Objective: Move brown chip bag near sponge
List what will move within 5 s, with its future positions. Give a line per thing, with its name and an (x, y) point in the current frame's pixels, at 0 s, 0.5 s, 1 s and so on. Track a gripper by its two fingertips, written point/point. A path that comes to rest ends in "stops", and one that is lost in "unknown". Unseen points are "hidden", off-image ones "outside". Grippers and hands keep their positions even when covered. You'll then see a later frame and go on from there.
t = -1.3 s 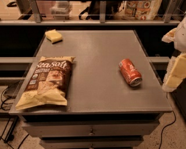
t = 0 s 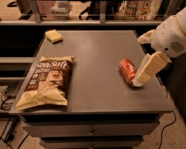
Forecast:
robot gripper: (136, 84)/(139, 40) (112, 91)/(117, 46) (88, 99)/(95, 52) (91, 95)/(98, 50) (90, 93)/(97, 49) (85, 95)/(93, 51) (75, 101)/(83, 56) (68, 106)/(77, 62) (60, 111)/(71, 67) (56, 107)/(66, 73) (58, 94)/(62, 85)

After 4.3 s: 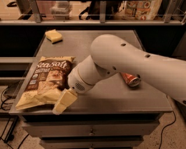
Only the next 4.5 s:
brown chip bag: (48, 82) (47, 79) (48, 76) (50, 71) (54, 63) (60, 57) (64, 55) (66, 53) (67, 52) (65, 52)
robot gripper: (56, 112)/(68, 69) (57, 98)/(63, 81) (60, 89)/(63, 82) (62, 80)/(64, 75) (68, 68)/(69, 64) (75, 59)/(76, 55) (82, 53)/(83, 50) (85, 50)/(85, 46) (86, 48)/(86, 44) (84, 49)/(87, 42)

